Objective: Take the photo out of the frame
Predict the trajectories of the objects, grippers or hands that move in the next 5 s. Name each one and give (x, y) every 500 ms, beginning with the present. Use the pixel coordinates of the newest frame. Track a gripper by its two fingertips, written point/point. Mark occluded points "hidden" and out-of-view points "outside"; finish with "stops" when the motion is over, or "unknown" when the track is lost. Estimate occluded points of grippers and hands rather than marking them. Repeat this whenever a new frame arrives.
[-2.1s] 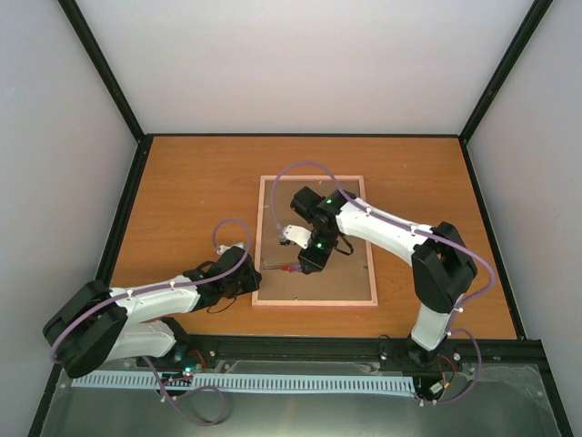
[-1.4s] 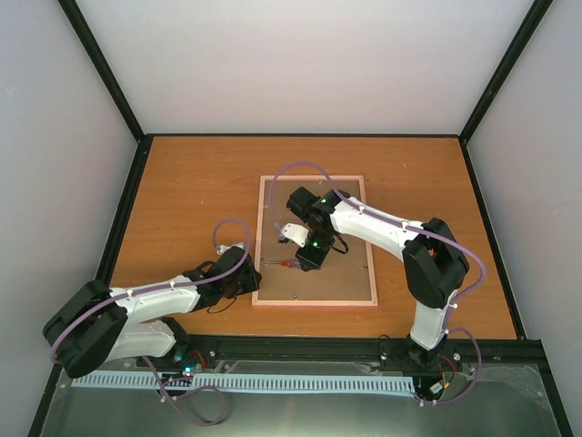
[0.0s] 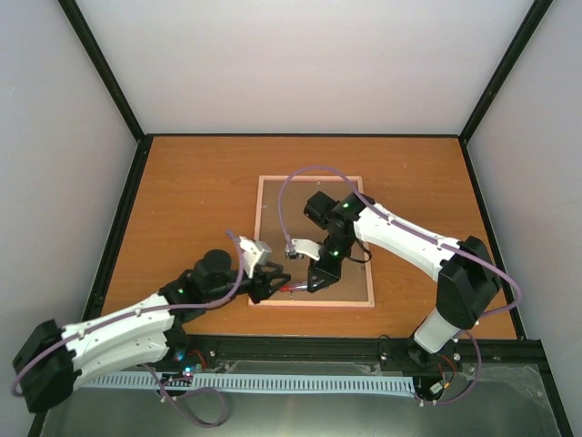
red and purple screwdriver: (290, 288) (292, 289) (295, 290) (296, 291) (294, 287) (294, 283) (296, 279) (296, 276) (296, 273) (309, 235) (311, 203)
robot's left gripper: (284, 269)/(290, 277) (291, 282)/(297, 292) (293, 287)/(298, 295) (297, 289)/(299, 296) (297, 290)/(299, 295) (290, 283)/(292, 289) (293, 280)/(296, 286) (291, 276)/(294, 281) (291, 276)/(293, 281) (256, 248)/(272, 249) (243, 236)/(255, 233)
robot's right gripper: (310, 290)/(311, 286) (313, 293)/(313, 288) (315, 293)/(316, 289) (317, 292)/(317, 288) (317, 290)/(317, 286) (305, 283)/(306, 271) (301, 281)/(300, 270) (301, 281)/(300, 272) (301, 274)/(301, 269) (317, 234)/(319, 231) (321, 199)/(324, 197)

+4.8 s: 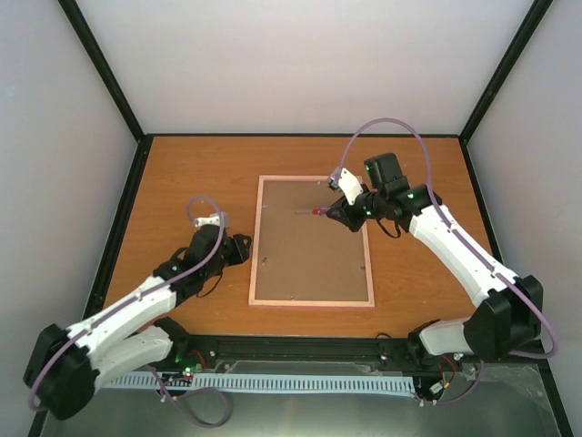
red and purple screwdriver: (317, 211) (304, 194) (287, 198) (283, 199) (281, 199) (280, 198) (282, 194) (284, 191) (279, 199) (282, 195) (287, 191)
robot's left gripper: (235, 242)/(249, 238) (249, 228)/(260, 226) (254, 229)/(263, 228) stops
robot's right gripper: (328, 213)/(331, 210) (311, 194)/(314, 192) (292, 196)/(295, 194) (288, 202)/(290, 200) (287, 199)/(289, 197) (286, 199)/(289, 197) (291, 192)/(294, 190) (287, 194)/(290, 192) (284, 198)/(287, 196) (282, 199)/(285, 196) (295, 190)/(298, 187)

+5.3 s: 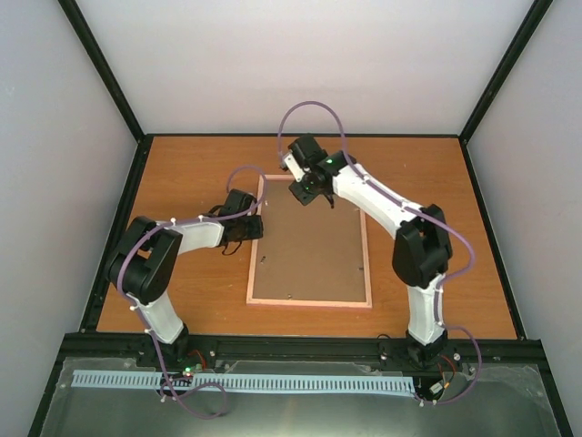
wooden picture frame: (309, 239) (307, 240) (306, 241) (307, 240) (307, 238) (310, 239) (312, 242) (312, 250) stops
red and purple screwdriver: (291, 188) (319, 222) (335, 271) (346, 294) (351, 291) (372, 275) (386, 250) (385, 221) (345, 215) (284, 222) (267, 232)
robot's left gripper: (255, 228)/(259, 227) (243, 229)/(259, 227) (268, 158)/(287, 162) (282, 168)/(298, 174) (281, 172)/(298, 178) (263, 187)/(279, 190) (240, 225)/(255, 225) (237, 272)/(252, 270) (230, 270)/(243, 266) (232, 271)/(243, 268) (237, 271)/(243, 269)
robot's right gripper: (302, 190)/(306, 187) (337, 218)/(340, 214) (347, 266)/(348, 262) (357, 297)/(357, 293) (359, 283)/(360, 279) (375, 273)/(376, 268) (385, 244)/(387, 240) (383, 221)/(385, 217) (355, 184)/(358, 181) (290, 216)/(292, 213) (270, 220)/(272, 217)

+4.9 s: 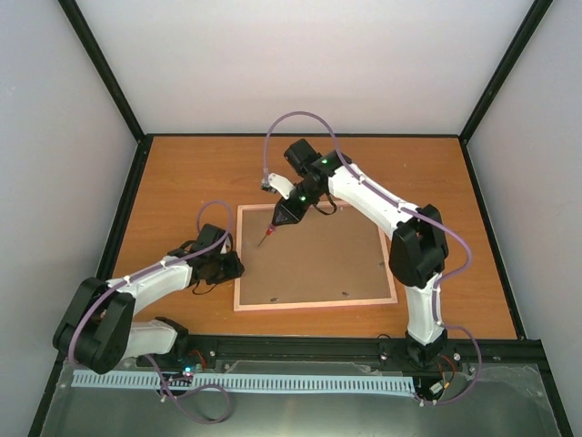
red and purple screwdriver: (269, 231) (257, 233) (256, 234) (255, 231) (258, 225) (274, 218) (309, 224) (340, 264) (357, 291) (369, 294) (377, 290)
robot's left gripper: (236, 272)/(244, 269) (238, 270)/(243, 269) (238, 271)/(243, 269) (238, 271)/(243, 269) (238, 270)/(243, 268) (238, 269)/(244, 267) (231, 268)/(246, 263) (242, 202)/(263, 200) (261, 186)/(279, 186) (266, 196)/(283, 197) (263, 199)/(280, 201)
robot's right gripper: (274, 224)/(276, 221) (261, 225)/(263, 222) (259, 227)/(261, 224) (258, 223)/(261, 220) (258, 223)/(260, 220) (272, 209)/(274, 206) (314, 216)/(317, 212) (349, 263)/(350, 258) (364, 289)/(364, 284) (373, 292)/(374, 287) (376, 284)/(377, 278)

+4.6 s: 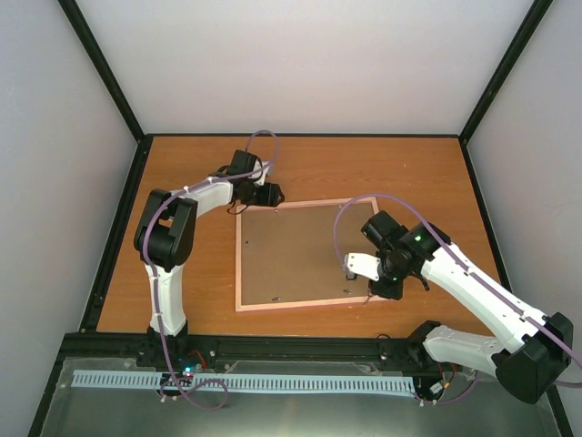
red and purple screwdriver: (372, 293) (379, 289) (374, 268) (367, 249) (360, 233) (352, 222) (310, 224) (279, 245) (285, 257) (284, 265) (282, 268)
robot's left gripper: (266, 198)/(283, 199) (263, 200)/(279, 202) (252, 226)/(268, 226) (246, 259)/(261, 259) (253, 289)/(267, 287) (246, 288)/(259, 285) (254, 309)/(267, 307) (256, 311)/(265, 309) (250, 310)/(262, 306) (258, 305)/(269, 302) (259, 304)/(265, 302)
robot's right gripper: (375, 290)/(375, 285) (377, 282)/(378, 277) (379, 261)/(381, 256) (373, 241)/(374, 236) (365, 229)/(367, 224) (369, 216)/(372, 211) (314, 221)/(317, 217) (289, 241)/(291, 237) (293, 253)/(294, 249) (294, 258)/(294, 254) (291, 263)/(292, 259)

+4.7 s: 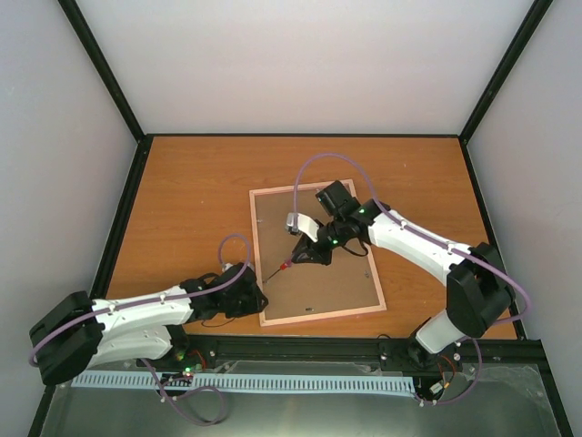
red and purple screwdriver: (284, 266) (281, 270) (278, 274) (277, 275) (276, 271) (276, 269) (277, 263) (280, 257) (280, 260) (280, 262) (293, 250)
robot's right gripper: (293, 260)/(294, 256) (290, 266)/(290, 262) (286, 268)/(287, 264) (284, 267)/(284, 263) (283, 264)/(284, 260) (283, 261)/(284, 257) (285, 251)/(287, 246) (300, 231)/(302, 226) (287, 261)/(288, 256) (285, 257)/(286, 252) (291, 253)/(292, 249)

